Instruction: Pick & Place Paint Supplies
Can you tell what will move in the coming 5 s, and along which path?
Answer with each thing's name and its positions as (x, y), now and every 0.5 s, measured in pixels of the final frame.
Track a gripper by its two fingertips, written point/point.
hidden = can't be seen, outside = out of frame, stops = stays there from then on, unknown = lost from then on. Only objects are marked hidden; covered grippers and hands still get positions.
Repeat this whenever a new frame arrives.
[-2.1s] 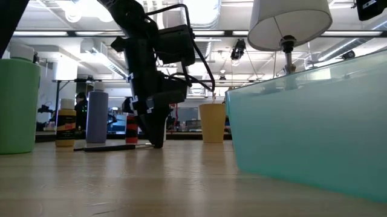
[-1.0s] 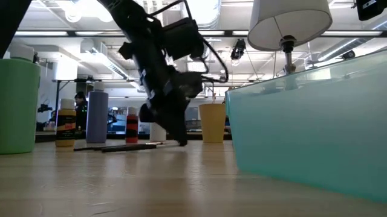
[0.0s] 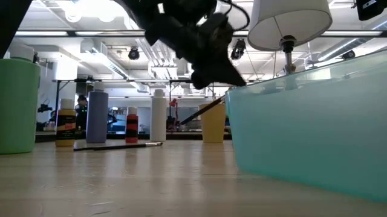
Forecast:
thick black paintbrush: (212, 105) (227, 70) (226, 56) (218, 66) (219, 77) (219, 88) (216, 95) (215, 109) (215, 116) stops
robot's left gripper: (240, 81)/(240, 81) (244, 38)/(244, 38) (231, 32)/(231, 31) (220, 43)/(220, 43) (224, 57)/(224, 57) (225, 66)/(225, 66) (223, 74)/(223, 74) (226, 89)/(226, 89) (224, 94)/(225, 93) (223, 85)/(226, 84) (215, 62)/(218, 61)

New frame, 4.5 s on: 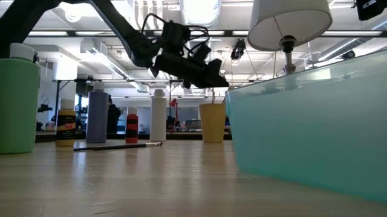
robot's left gripper: (223, 85)/(226, 84) (215, 62)/(218, 61) (197, 55)/(199, 53) (160, 84)/(163, 83) (155, 112)/(160, 111) (153, 122)/(159, 121) (152, 121)/(159, 121) (146, 135)/(153, 136) (146, 142)/(152, 143) (148, 143)/(151, 144) (150, 144)/(150, 144)

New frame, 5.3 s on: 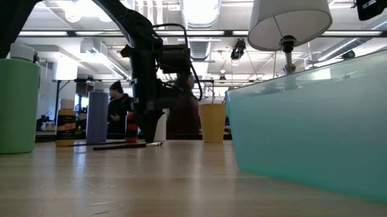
thin dark paintbrush: (111, 143) (127, 122) (153, 99) (185, 76) (218, 52) (216, 54) (215, 58) (214, 68) (214, 83) (214, 99) (214, 112)
robot's left gripper: (148, 140)/(148, 140) (154, 117)/(155, 117) (186, 86)/(187, 86) (214, 53)/(214, 53) (225, 25)/(226, 25) (225, 18)/(225, 18) (208, 27)/(208, 27) (211, 40)/(211, 40) (213, 53)/(213, 53) (216, 69)/(216, 69) (217, 84)/(217, 84)

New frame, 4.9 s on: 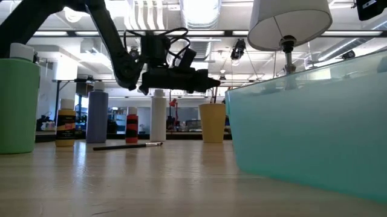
robot's left gripper: (217, 83)/(217, 83) (218, 84)/(220, 84) (219, 53)/(222, 52) (217, 21)/(219, 17) outside (217, 18)/(220, 14) (189, 66)/(192, 65) (168, 87)/(172, 86) (177, 89)/(181, 88) (173, 108)/(177, 108) (170, 114)/(174, 114)

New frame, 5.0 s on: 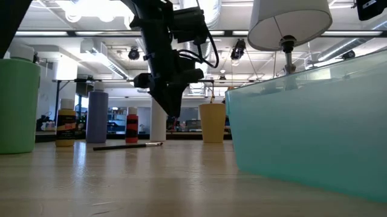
black paintbrush with silver ferrule: (128, 146) (128, 146) (128, 146) (128, 146) (128, 146) (128, 146) (126, 144) (130, 139) (156, 117) (188, 90) (222, 64)
robot's left gripper: (170, 114)/(174, 114) (163, 123)/(168, 124) (157, 135)/(162, 136) (158, 139)/(163, 140) (157, 146)/(162, 147) (154, 146)/(159, 148) (155, 147)/(155, 147) (160, 141)/(160, 141) (188, 111)/(188, 111) (213, 81)/(213, 81) (245, 43)/(245, 42)

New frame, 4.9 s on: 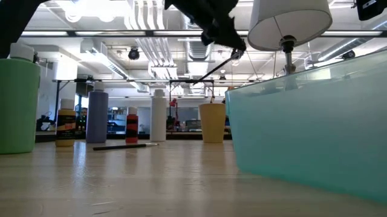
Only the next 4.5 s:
black paintbrush with silver ferrule: (218, 68) (236, 48) (238, 28) (234, 10) (228, 9) (215, 28) (217, 46) (218, 65) (219, 80) (217, 96)
robot's left gripper: (240, 49)/(240, 49) (256, 19)/(256, 19) (251, 10)/(251, 10) outside outside outside (219, 21)/(219, 21) (223, 39)/(223, 39) (224, 51)/(224, 51) (223, 69)/(223, 69)

